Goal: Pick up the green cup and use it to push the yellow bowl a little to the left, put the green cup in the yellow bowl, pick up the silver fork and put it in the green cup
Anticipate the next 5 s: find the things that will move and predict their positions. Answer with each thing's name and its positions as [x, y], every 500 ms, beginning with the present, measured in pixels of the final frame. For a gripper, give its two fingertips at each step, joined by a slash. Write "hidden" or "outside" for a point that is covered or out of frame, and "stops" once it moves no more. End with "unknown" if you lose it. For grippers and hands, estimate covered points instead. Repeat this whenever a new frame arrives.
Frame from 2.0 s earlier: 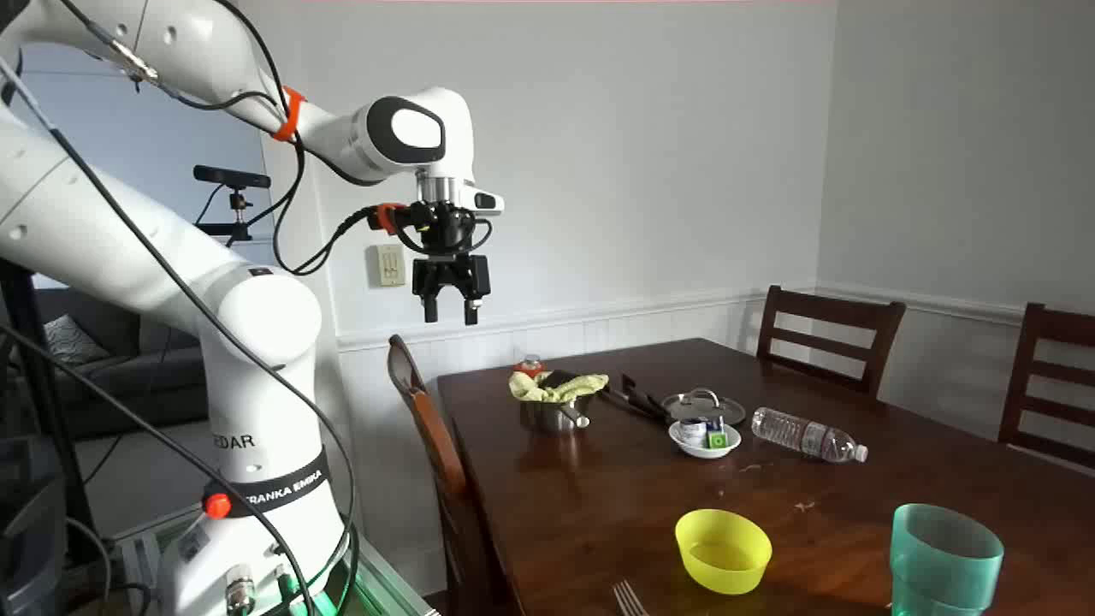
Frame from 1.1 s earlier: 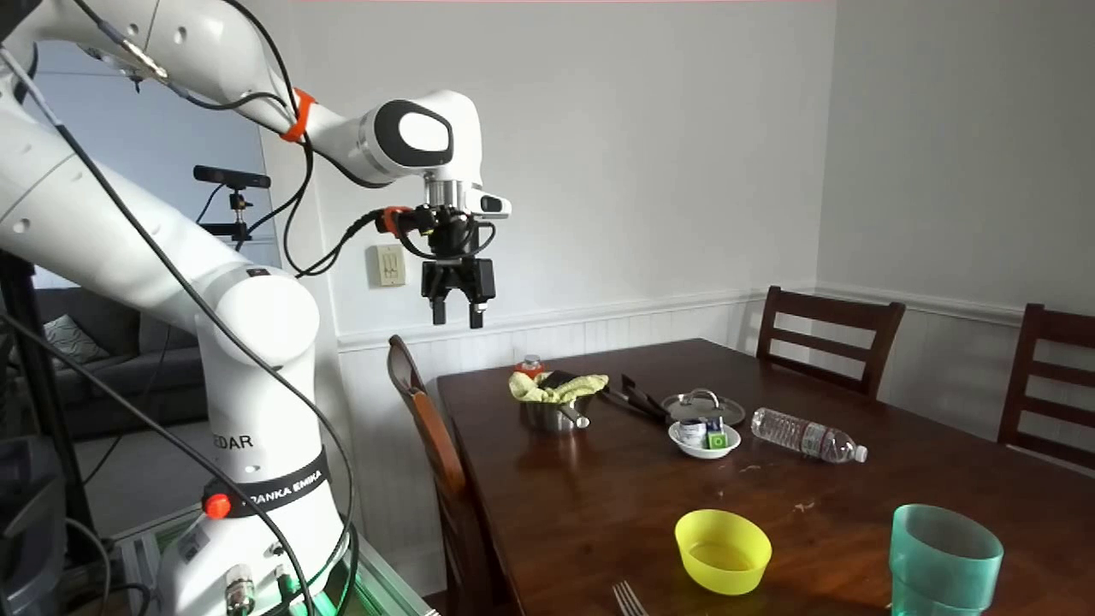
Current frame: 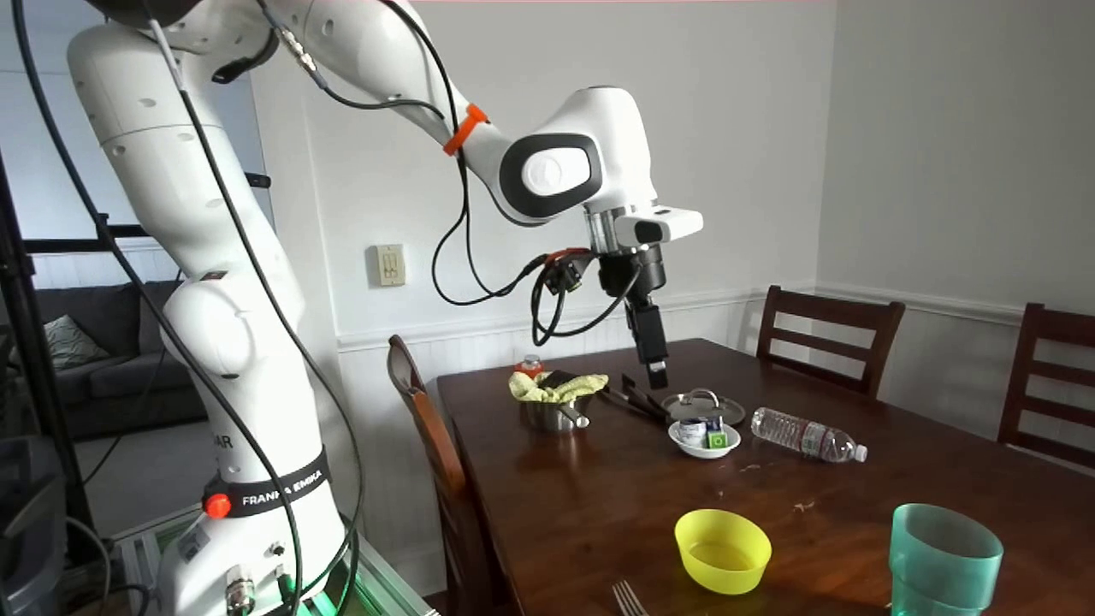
gripper: [662, 387]/[651, 364] [707, 416]/[703, 386] [707, 416]/[703, 386] [737, 424]/[740, 392] [783, 466]/[781, 433] [873, 517]/[851, 473] [925, 542]/[901, 483] [939, 570]/[916, 507] [940, 585]/[919, 521] [934, 586]/[924, 546] [934, 571]/[933, 567]

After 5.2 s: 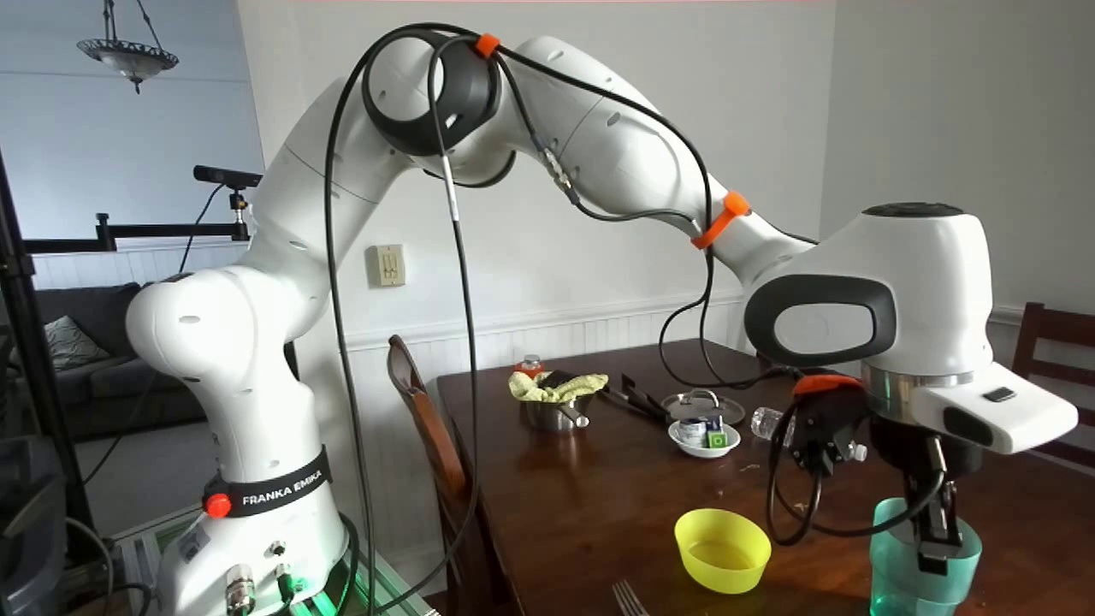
translucent green cup: [920, 565] [889, 526] [852, 490] [780, 469] [746, 495] [731, 508] [730, 493] [726, 477] [720, 473] stops
yellow bowl: [724, 551] [724, 551] [724, 551] [724, 551] [724, 551] [722, 549] [719, 530] [719, 512] stops
gripper: [934, 572]/[933, 570] [919, 552]/[918, 549] [873, 481]/[873, 479] [798, 461]/[798, 459] [754, 489]/[754, 487] [744, 502]/[743, 500] [740, 485]/[739, 483] [738, 464]/[737, 462] [739, 469]/[733, 454] [741, 446]/[733, 413] [717, 444]/[731, 416]

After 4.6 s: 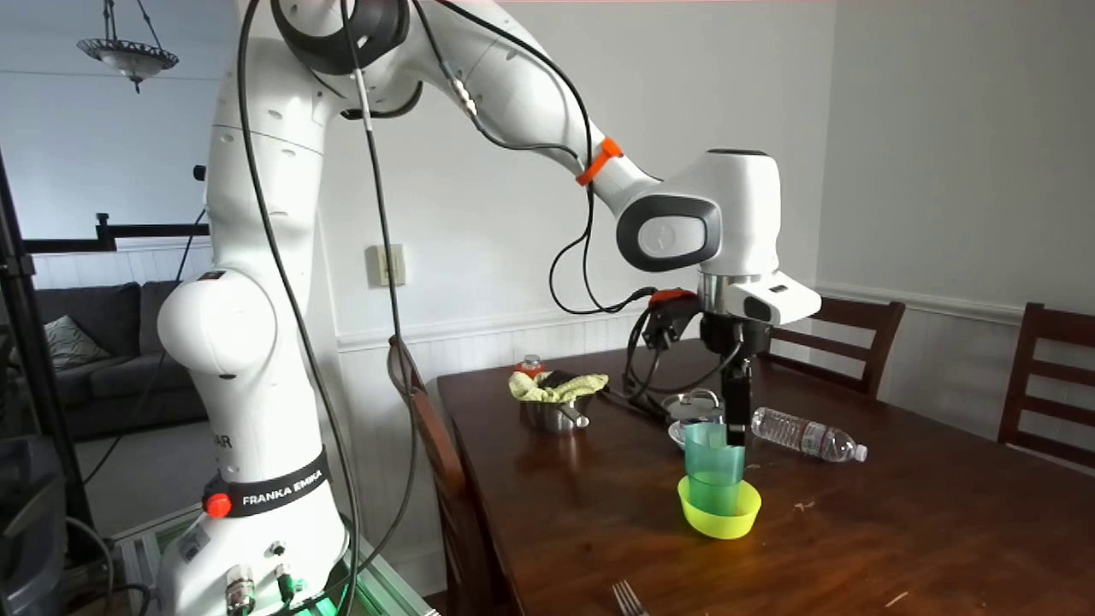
gripper: [737, 444]/[734, 409] [715, 444]/[730, 417] [705, 452]/[722, 425] [651, 496]/[670, 467] [614, 543]/[616, 509] [615, 549]/[613, 516] [615, 565]/[602, 534] [616, 591]/[597, 560] [634, 605]/[610, 575] [638, 604]/[617, 586] [633, 603]/[626, 598]

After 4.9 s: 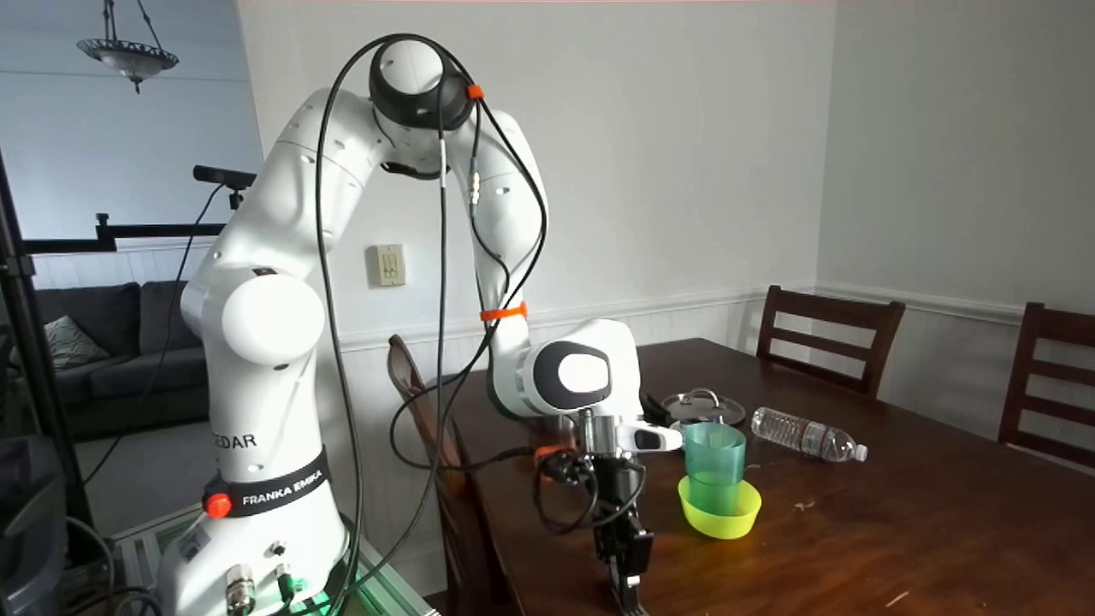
silver fork: [637, 609] [640, 611] [654, 612] [670, 612] stops
gripper: [631, 603]/[624, 597] [638, 611]/[633, 608] [651, 599]/[646, 595] [667, 512]/[663, 509] [663, 493]/[652, 483] [662, 565]/[656, 532] [657, 591]/[659, 554] [658, 603]/[676, 564] outside/[726, 613] outside outside

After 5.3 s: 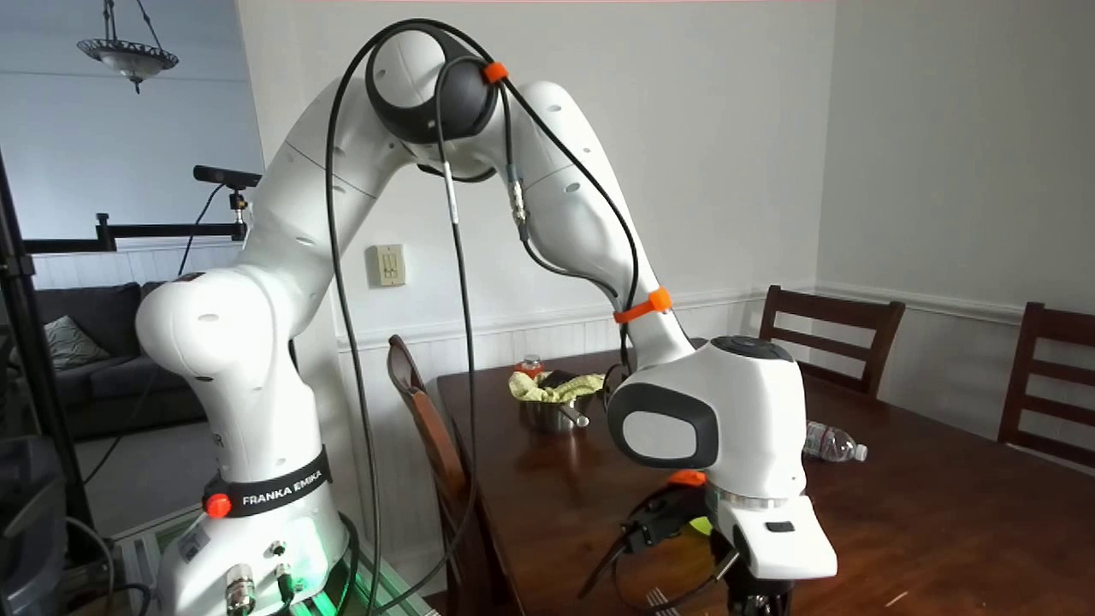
silver fork: [671, 613] [679, 613] [688, 613] [701, 593] [710, 552] [719, 511] [729, 494] [760, 445] [769, 421] [768, 408] [767, 395]
gripper: outside outside outside outside/[735, 614] [737, 578]/[740, 570] [748, 526]/[751, 519] [757, 519]/[759, 512] [793, 451]/[792, 446] [804, 400]/[801, 398] [795, 381]/[791, 379] [793, 378]/[791, 375]

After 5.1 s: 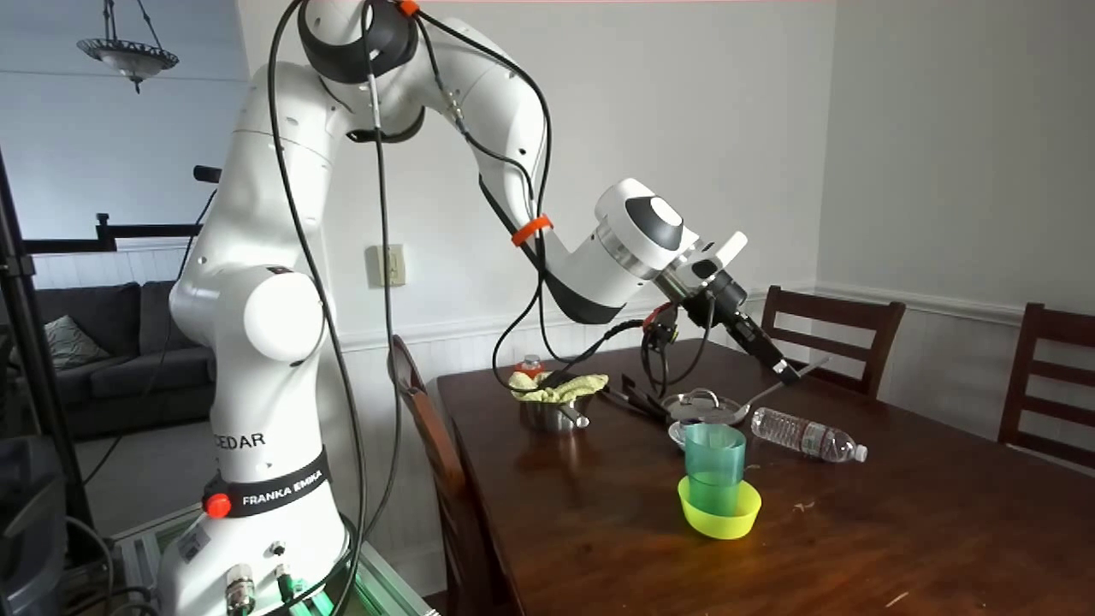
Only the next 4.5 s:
silver fork: [766, 392] [765, 392] [759, 398] [752, 410] [745, 421] [741, 429] [741, 431] [738, 431] stops
gripper: [793, 379]/[790, 376] [792, 380]/[789, 377] [784, 382]/[781, 379] [776, 394]/[772, 392] [768, 400]/[764, 399] [761, 412]/[757, 410] [759, 414]/[754, 413] [759, 414]/[755, 413] [746, 403]/[743, 403] [747, 414]/[744, 413]

